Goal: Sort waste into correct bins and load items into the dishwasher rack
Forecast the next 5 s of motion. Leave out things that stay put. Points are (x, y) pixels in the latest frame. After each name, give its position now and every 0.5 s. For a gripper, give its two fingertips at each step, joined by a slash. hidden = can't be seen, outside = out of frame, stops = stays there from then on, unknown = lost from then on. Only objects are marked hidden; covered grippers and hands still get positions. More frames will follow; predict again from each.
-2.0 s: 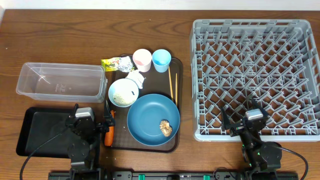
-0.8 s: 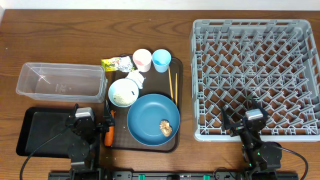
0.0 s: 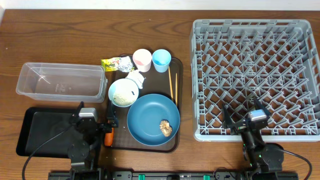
pink cup: (142, 60) (142, 60) (142, 60) (142, 60) (142, 61) (141, 62) (152, 67) (166, 72) (168, 78) stops
robot's left gripper: (86, 102)/(112, 102) (86, 91)/(114, 94) (92, 69)/(118, 68) (102, 50)/(125, 48) (126, 55)/(141, 55) (135, 61)/(135, 61) (134, 54)/(135, 54) (164, 64)/(165, 64) (169, 71)/(169, 72) stops
robot's right gripper: (224, 104)/(251, 97) (232, 91)/(262, 85) (214, 69)/(238, 67) (210, 69)/(232, 68) (210, 70)/(233, 69) (210, 71)/(233, 70) (209, 70)/(232, 69) (201, 76)/(212, 57) (185, 93)/(191, 66) (174, 99)/(176, 73) (172, 92)/(173, 76)

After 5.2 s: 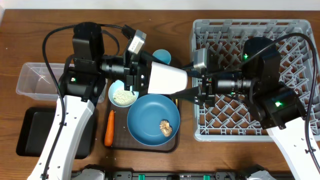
pink cup: (167, 79) (206, 59) (278, 80) (271, 89) (255, 87) (251, 95) stops
robot's left gripper: (169, 66)/(168, 80) (160, 55)/(160, 75) (160, 55)/(160, 76) (160, 55)/(160, 76) (160, 55)/(160, 76) (149, 46)/(161, 58) (140, 51)/(156, 53) (144, 61)/(153, 61) (149, 59)/(156, 60) (151, 62)/(155, 63) (155, 61)/(155, 61)
robot's right gripper: (172, 92)/(174, 75) (208, 73)/(218, 63) (273, 87)/(285, 95) (268, 88)/(279, 97) (252, 87)/(263, 95) (247, 78)/(265, 89) (236, 65)/(255, 71) (235, 67)/(254, 72) (235, 68)/(253, 73) (234, 69)/(253, 75) (234, 69)/(252, 72)

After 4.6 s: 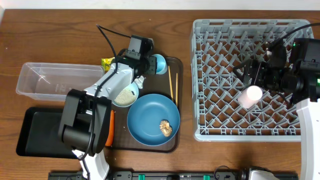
light blue cup: (158, 64) (163, 60) (170, 71) (173, 74) (173, 72) (214, 72) (254, 78) (247, 84) (243, 88) (238, 91) (234, 93)
robot's left gripper: (151, 63)/(153, 63) (156, 57)/(157, 57) (170, 67)/(170, 67) (171, 69)/(171, 69) (171, 65)/(170, 71) (162, 52)/(162, 60) (160, 51)/(161, 59) (151, 56)/(158, 56) (140, 60)/(150, 60) stops
robot's right gripper: (234, 69)/(253, 75) (231, 68)/(249, 70) (202, 74)/(206, 58) (179, 90)/(178, 68) (176, 86)/(177, 71) (221, 78)/(234, 71) (253, 85)/(267, 89) (243, 86)/(257, 90) (237, 90)/(252, 94) (234, 90)/(249, 94) (232, 87)/(252, 92)

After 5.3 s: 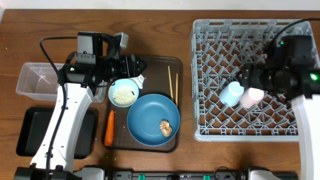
small light blue bowl: (123, 93) (123, 93) (123, 93) (123, 93) (123, 93) (125, 92) (125, 92) (123, 92) (119, 93) (110, 96) (72, 115)
white rice: (123, 96) (123, 96) (123, 96) (123, 96) (123, 96) (125, 96) (125, 96) (123, 96) (118, 96) (110, 99) (73, 119)
robot's left gripper: (134, 66)/(146, 65) (117, 80)/(130, 78) (131, 88)/(140, 88) (137, 90)/(138, 90) (139, 94)/(139, 94) (136, 82)/(136, 82) (136, 88)/(145, 88) (141, 93)/(142, 93) (140, 89)/(141, 89) (123, 87)/(123, 87) (84, 100)/(84, 100)
robot's right gripper: (238, 74)/(261, 79) (234, 63)/(256, 65) stops

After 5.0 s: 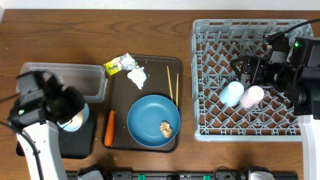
small light blue bowl: (72, 115) (72, 122) (67, 121) (65, 120) (68, 121) (69, 121) (66, 109) (110, 75) (173, 56) (214, 59) (219, 63)
white rice: (73, 119) (73, 132) (75, 141) stops
robot's left gripper: (84, 100)/(84, 100) (75, 113)/(75, 112) (67, 115)/(67, 115) (65, 115)/(65, 114) (69, 116)/(69, 116) (68, 116)/(68, 116) (67, 113)/(66, 113) (106, 67)/(107, 67) (195, 71)/(195, 71) (221, 61)/(222, 62) (222, 63)/(222, 63)
robot's right gripper: (232, 63)/(254, 65) (232, 61)/(254, 63) (232, 60)/(255, 62) (232, 60)/(255, 62) (232, 59)/(254, 62) (232, 59)/(254, 62) (233, 58)/(255, 61) (234, 57)/(255, 61) (254, 57)/(276, 67) (261, 61)/(283, 73) (260, 64)/(283, 76)

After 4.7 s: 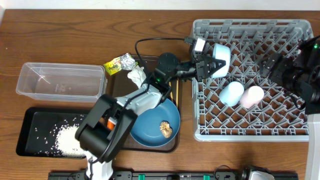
small light blue bowl: (221, 61) (218, 64) (218, 66) (216, 68) (213, 70) stops
robot's left gripper: (225, 61)/(226, 61) (222, 63)/(222, 63) (223, 63)/(223, 63) (222, 65)/(224, 65) (206, 65)/(210, 63) (173, 79)/(182, 76) (131, 91)/(147, 90) (137, 105)/(147, 106) (168, 131)/(177, 141) (164, 138)/(171, 146) (167, 139)/(168, 139)

